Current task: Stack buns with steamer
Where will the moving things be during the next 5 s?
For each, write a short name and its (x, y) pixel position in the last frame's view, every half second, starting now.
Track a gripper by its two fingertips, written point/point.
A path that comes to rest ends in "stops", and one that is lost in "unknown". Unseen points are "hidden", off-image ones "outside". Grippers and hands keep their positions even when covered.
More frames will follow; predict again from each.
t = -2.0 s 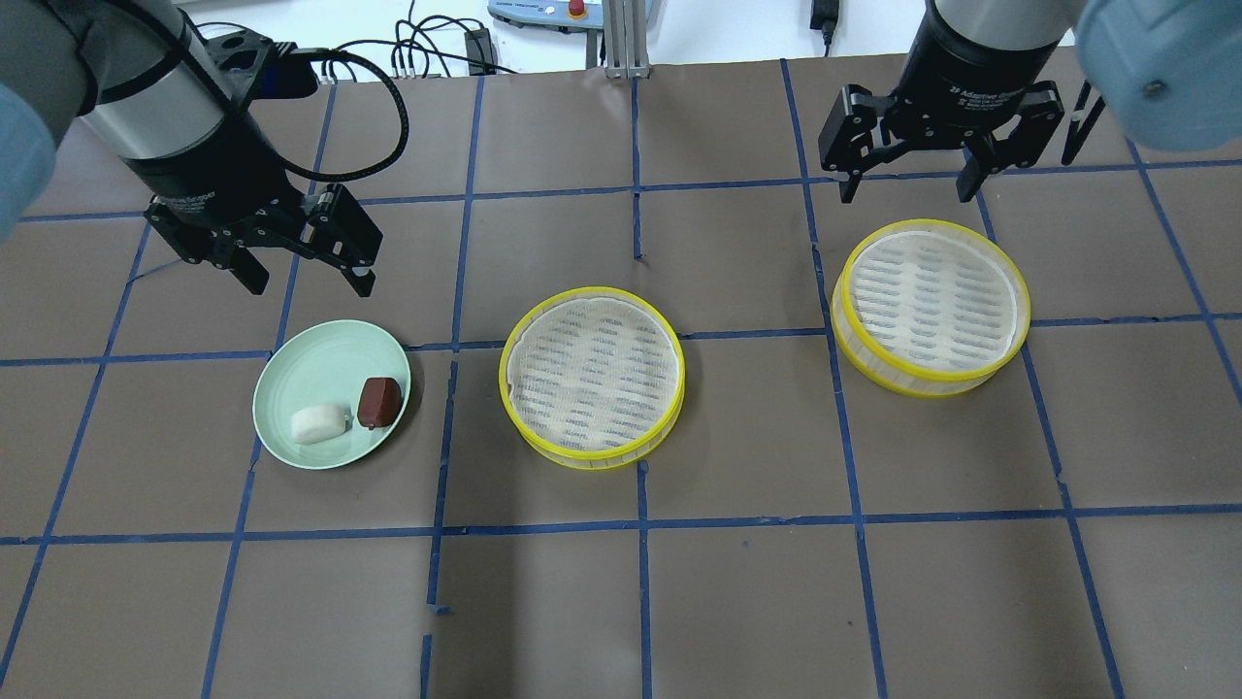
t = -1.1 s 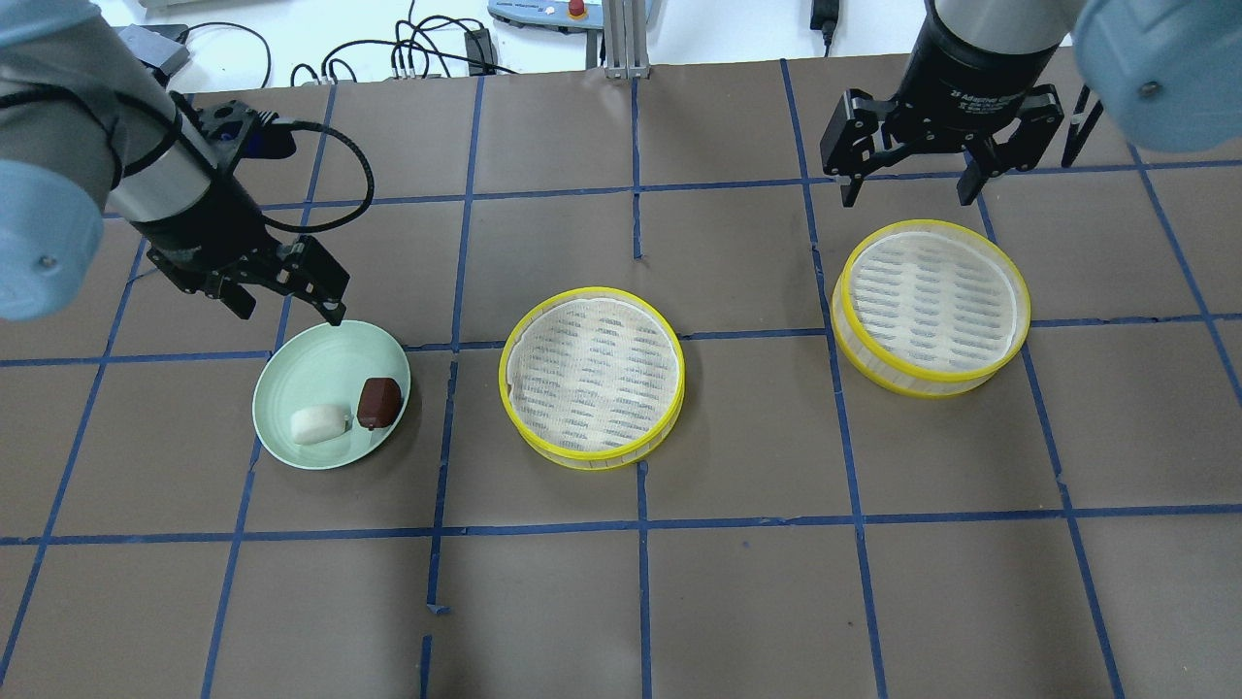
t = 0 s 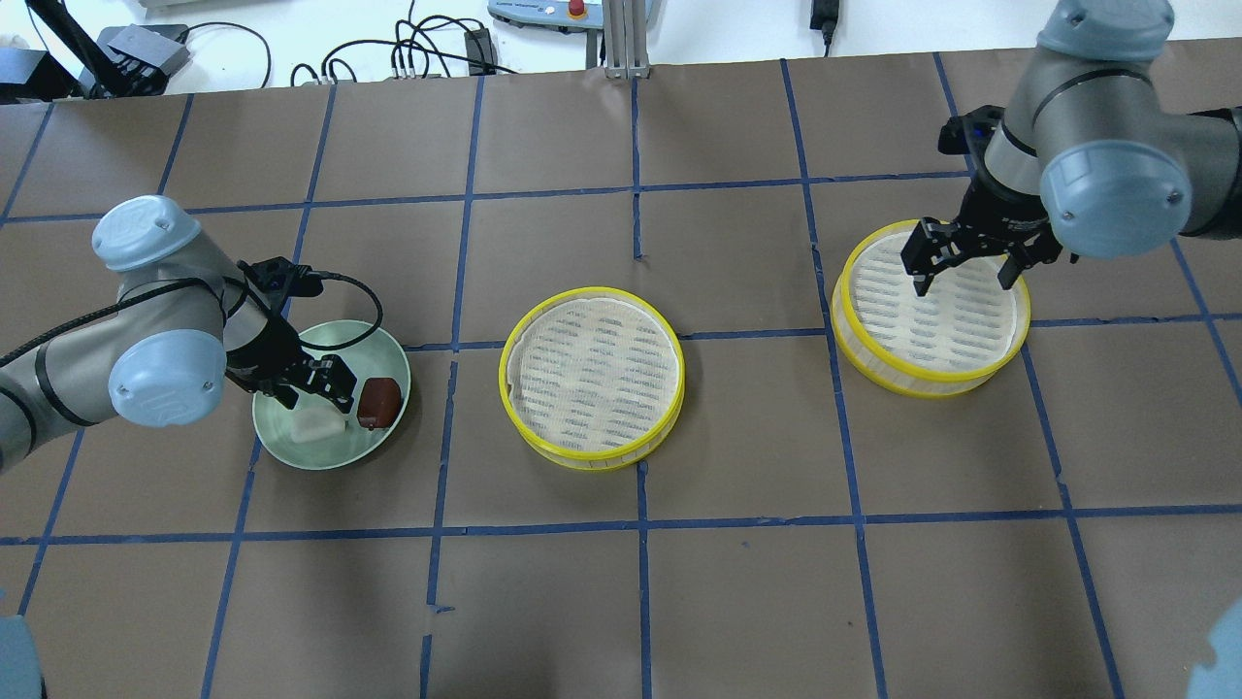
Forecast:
white bun: (318, 421) (300, 421) (295, 385) (393, 334) (558, 321) (609, 317) (603, 317) hidden hidden hidden hidden
yellow-rimmed steamer basket: (930, 307) (930, 307) (930, 307) (931, 296) (933, 278) (858, 280) (743, 292) (627, 307) (591, 326) (588, 337) (584, 347)
robot's left gripper: (298, 409)/(354, 413) (298, 428)/(310, 428) (293, 368)/(298, 367) (430, 304)/(435, 302) (573, 323)/(597, 312) (553, 332)/(619, 305) (400, 316)/(475, 307) (324, 378)/(395, 376) (314, 397)/(382, 395) (320, 398)/(387, 395) (337, 398)/(398, 394)
robot's right gripper: (921, 287)/(999, 281) (997, 294)/(1066, 290) (995, 301)/(1032, 300) (1008, 301)/(1014, 301) (1029, 270)/(1035, 270) (964, 276)/(970, 275) (833, 285)/(839, 285) (709, 311)/(715, 311) (683, 333)/(689, 333) (678, 340)/(685, 340) (678, 345)/(684, 345)

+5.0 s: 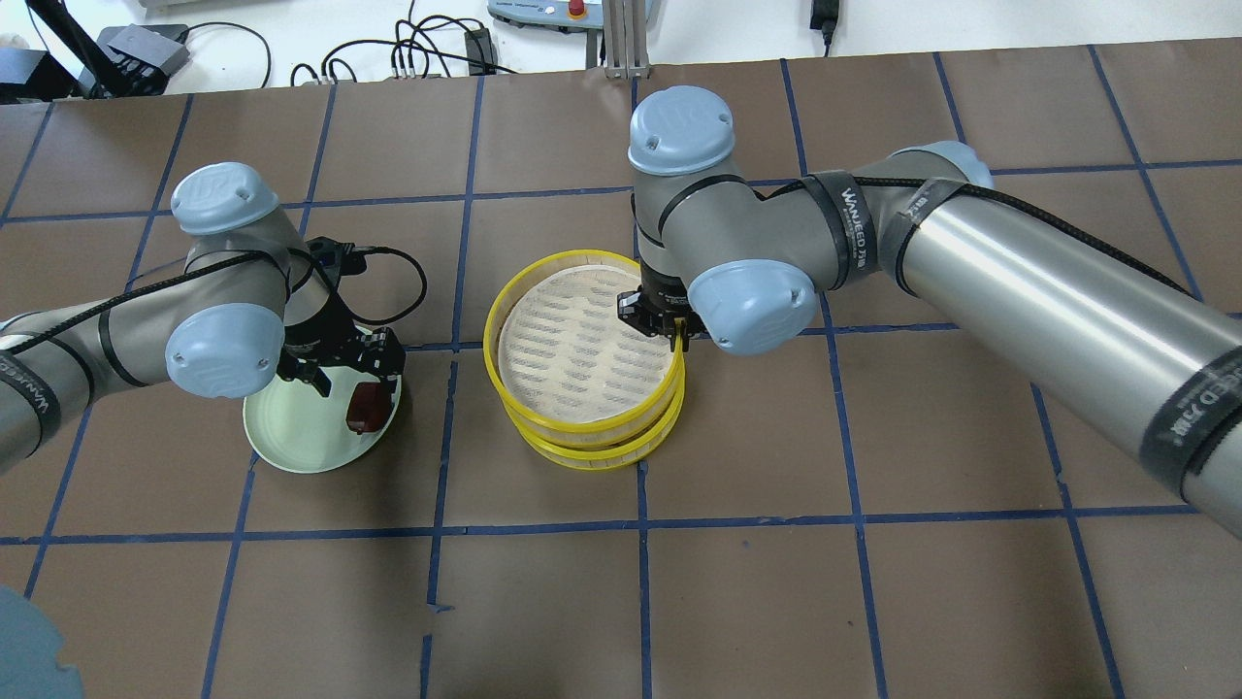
brown bun: (369, 406) (367, 407) (360, 413) (367, 411) (384, 403) (394, 393) (394, 358) (520, 349) (590, 349) (648, 333) (645, 335)
robot's left gripper: (337, 398)/(398, 394) (343, 404)/(380, 402) (361, 404)/(368, 403) (376, 399)/(380, 399) (392, 392)/(396, 391) (398, 381)/(402, 381) (391, 340)/(396, 340) (529, 331)/(533, 330) (569, 338)/(611, 325) (465, 261)/(546, 258) (301, 228)/(396, 226)
robot's right gripper: (678, 345)/(684, 345) (681, 350)/(687, 349) (678, 358)/(685, 358) (684, 303)/(750, 304) (824, 200)/(923, 215) (857, 201)/(965, 210) (856, 211)/(964, 217) stops

